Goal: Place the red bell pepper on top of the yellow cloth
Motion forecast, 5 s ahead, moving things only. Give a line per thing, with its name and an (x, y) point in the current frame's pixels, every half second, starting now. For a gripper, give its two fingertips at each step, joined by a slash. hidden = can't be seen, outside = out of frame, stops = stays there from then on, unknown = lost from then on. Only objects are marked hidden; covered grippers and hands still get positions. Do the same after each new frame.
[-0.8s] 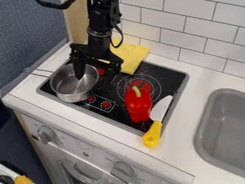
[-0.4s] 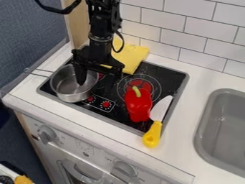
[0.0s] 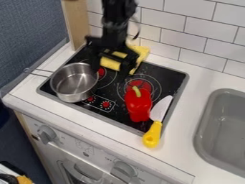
red bell pepper: (138, 104) (138, 104) (139, 104) (140, 101) (141, 99) (142, 97) (144, 96) (145, 95) (146, 94) stops
black robot gripper: (95, 73)/(121, 82) (106, 82)/(133, 93) (116, 90)/(143, 102) (123, 94)/(148, 106) (125, 87)/(143, 97) (117, 64)/(124, 68) (119, 74)/(126, 82) (124, 91)/(133, 106) (127, 101)/(140, 120) (129, 102)/(147, 116) (131, 103)/(154, 112)

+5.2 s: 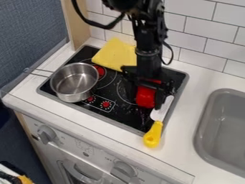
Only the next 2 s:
red bell pepper: (148, 92) (146, 85) (122, 43) (115, 48) (114, 53)
black robot gripper: (132, 103)/(157, 110) (131, 95)/(153, 103) (108, 53)/(129, 58) (102, 57)/(123, 62) (101, 58)/(124, 64)

